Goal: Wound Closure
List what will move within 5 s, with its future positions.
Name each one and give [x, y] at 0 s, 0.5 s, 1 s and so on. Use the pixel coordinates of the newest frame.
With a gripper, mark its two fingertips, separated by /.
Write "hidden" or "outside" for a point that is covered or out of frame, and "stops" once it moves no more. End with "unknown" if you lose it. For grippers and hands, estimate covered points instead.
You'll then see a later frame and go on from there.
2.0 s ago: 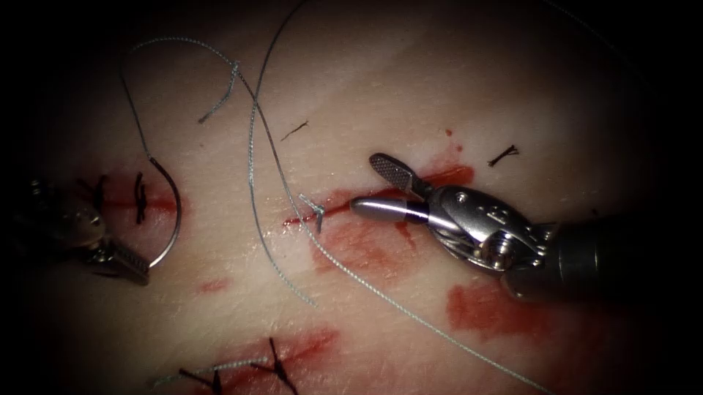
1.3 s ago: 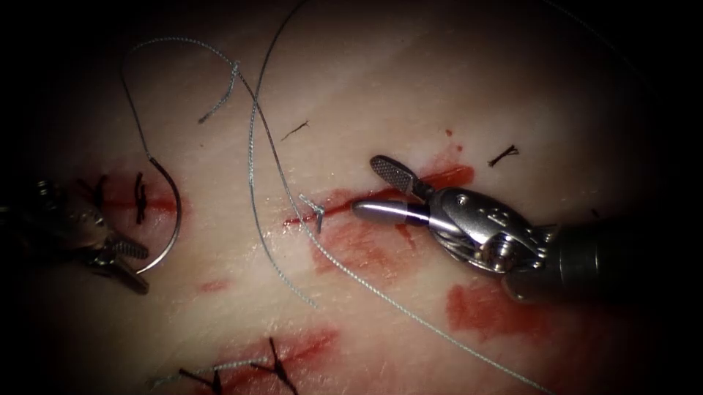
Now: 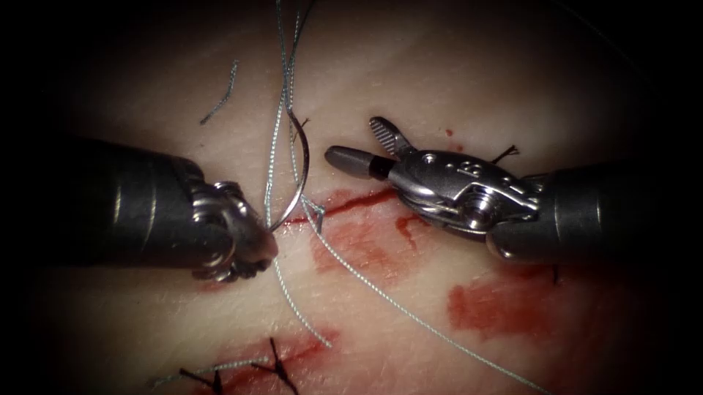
curved suture needle: [294, 183] [303, 188] [308, 189] [321, 199] [355, 167] [364, 158] [385, 144] [388, 131] [375, 131] [373, 125] [371, 119]
long blue suture thread: [308, 197] [310, 197] [312, 197] [314, 197] [327, 193] [330, 191] [336, 189] [346, 187] [351, 186] stops
left gripper: [271, 242]/[268, 256] [286, 242]/[287, 257] [292, 228]/[297, 239] [274, 150]/[353, 218] [276, 137]/[308, 171] [293, 154]/[306, 182] [298, 148]/[303, 192] [307, 162]/[310, 206] [314, 181]/[320, 210] [342, 205]/[348, 227] [370, 229]/[376, 243]
right gripper: [372, 118]/[326, 154] [350, 122]/[297, 155] [301, 136]/[292, 147] [314, 126]/[304, 138] [357, 98]/[349, 111] [372, 89]/[364, 103] [401, 78]/[393, 92] [402, 73]/[395, 88] [384, 84]/[377, 101] [384, 79]/[376, 96] [384, 74]/[376, 91]

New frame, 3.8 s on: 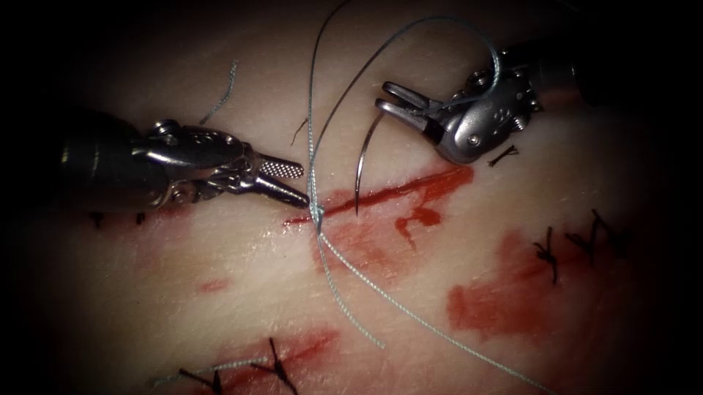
curved suture needle: [376, 134] [374, 128] [372, 122] [370, 116] [369, 124] [368, 131] [365, 138] [359, 142] [359, 140] [357, 154] [347, 163]
long blue suture thread: [351, 185] [351, 187] [351, 188] [351, 189] [350, 192] [348, 195] [347, 199] [346, 203] [346, 206] stops
left gripper: [303, 171]/[309, 203] [331, 195]/[337, 220] [359, 219]/[365, 237] [382, 244]/[388, 255] [371, 238]/[378, 249] [360, 232]/[367, 243] [353, 228]/[361, 239] stops
right gripper: [384, 86]/[377, 103] [384, 81]/[376, 98] [384, 76]/[376, 93] [383, 70]/[375, 88] [377, 77]/[369, 95] [370, 85]/[363, 101] [362, 93]/[356, 109] [353, 103]/[347, 118] [355, 104]/[349, 120] [354, 117]/[348, 133] [342, 124]/[336, 142]

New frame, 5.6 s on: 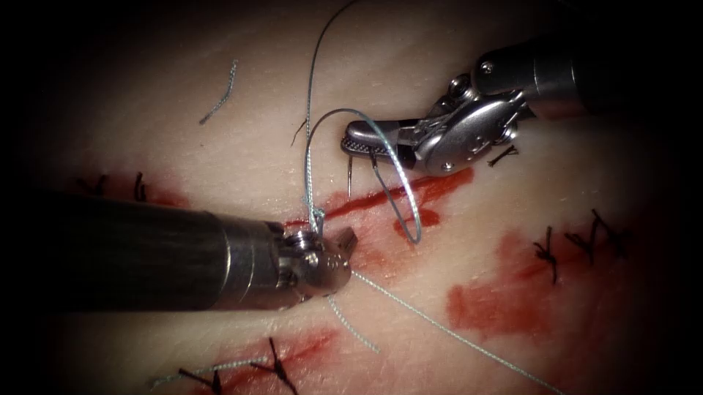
curved suture needle: [354, 163] [352, 161] [350, 160] [349, 162] [348, 169] [346, 176] [347, 170] stops
right gripper: [347, 126]/[342, 144] [344, 126]/[339, 144] [342, 125]/[337, 143] [340, 127]/[335, 144] [338, 135]/[332, 152] [335, 144]/[330, 160] [337, 136]/[331, 153] [337, 130]/[333, 146] [337, 127]/[334, 144] [337, 130]/[333, 146] [337, 133]/[332, 149]

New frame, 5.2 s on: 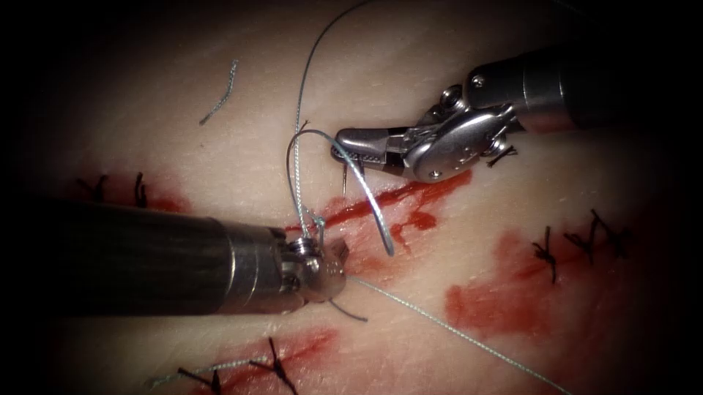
curved suture needle: [348, 168] [347, 171] [346, 174] [345, 174] [345, 174] [347, 180] [349, 189] [350, 188] [347, 198] [344, 209] [342, 215]
long blue suture thread: [337, 214] [338, 216] [338, 217] [338, 210] [338, 203] [335, 196] [331, 188] [333, 184] [324, 185] [316, 186] [315, 188]
thin black thread scrap: [299, 133] [299, 133] [299, 133] [299, 133] [299, 133] [299, 133] [299, 133] [299, 133] [292, 129] [286, 126] [282, 125]
left gripper: [341, 239]/[348, 251] [341, 240]/[349, 252] [342, 241]/[349, 253] [338, 238]/[346, 250] [335, 234]/[343, 246] [341, 249]/[347, 261] [348, 269]/[351, 281] [347, 224]/[347, 240] [360, 226]/[361, 242] [373, 227]/[374, 243] [381, 228]/[382, 244]
right gripper: [337, 134]/[332, 150] [336, 138]/[331, 154] [335, 142]/[331, 158] [335, 136]/[331, 153] [335, 129]/[331, 147] [337, 127]/[334, 144] [337, 127]/[336, 144] [339, 118]/[338, 135] [342, 116]/[335, 149] [344, 113]/[332, 164] [343, 142]/[331, 195]

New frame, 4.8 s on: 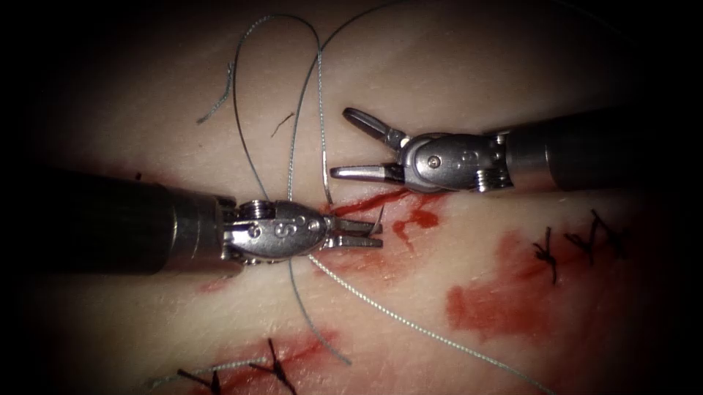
curved suture needle: [342, 215] hidden hidden hidden hidden [209, 37] [239, 59] [269, 80] [276, 86] [272, 84] [267, 80]
long blue suture thread: [311, 187] [322, 191] [334, 195] [354, 194] [387, 184] [413, 176] [415, 174] [416, 172] [425, 175] [457, 182] [488, 161]
short blue thread scrap: [222, 97] [215, 102] [208, 108] [204, 111] [204, 111] [204, 111] [204, 111] [204, 111] hidden hidden hidden
left gripper: [381, 228]/[382, 244] outside outside outside outside [213, 10]/[218, 19] [254, 47]/[256, 59] [296, 85]/[295, 99] [306, 94]/[305, 110] [303, 92]/[302, 109] [295, 87]/[294, 103]
right gripper: [345, 111]/[331, 172] [339, 188]/[333, 229] [333, 264]/[335, 285] [353, 285]/[358, 295] [411, 223]/[413, 233] [451, 174]/[447, 189] [414, 185]/[397, 216] [378, 196]/[346, 243] [391, 215]/[376, 236] [518, 226]/[515, 234] outside

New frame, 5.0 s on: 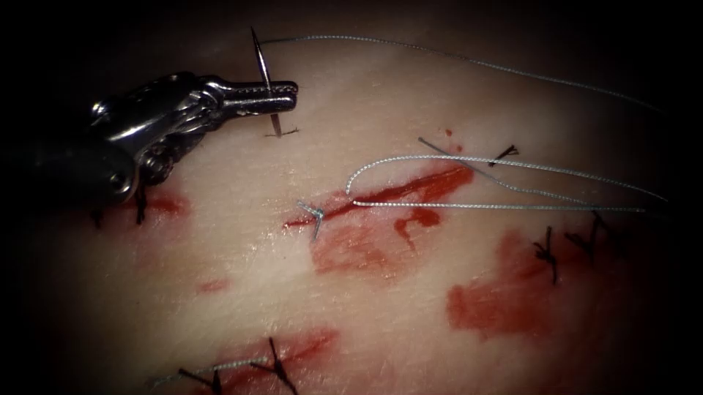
long blue suture thread: [488, 161] [481, 153] [472, 153] [471, 154] [477, 165] [499, 163] [493, 163] [478, 165] stops
right gripper: outside [585, 207]/[581, 216] [428, 192]/[395, 242] [388, 219]/[379, 235] [493, 258]/[489, 267] outside outside [378, 189]/[342, 234] [414, 208]/[386, 244] [474, 239]/[459, 260] [522, 264]/[517, 273]

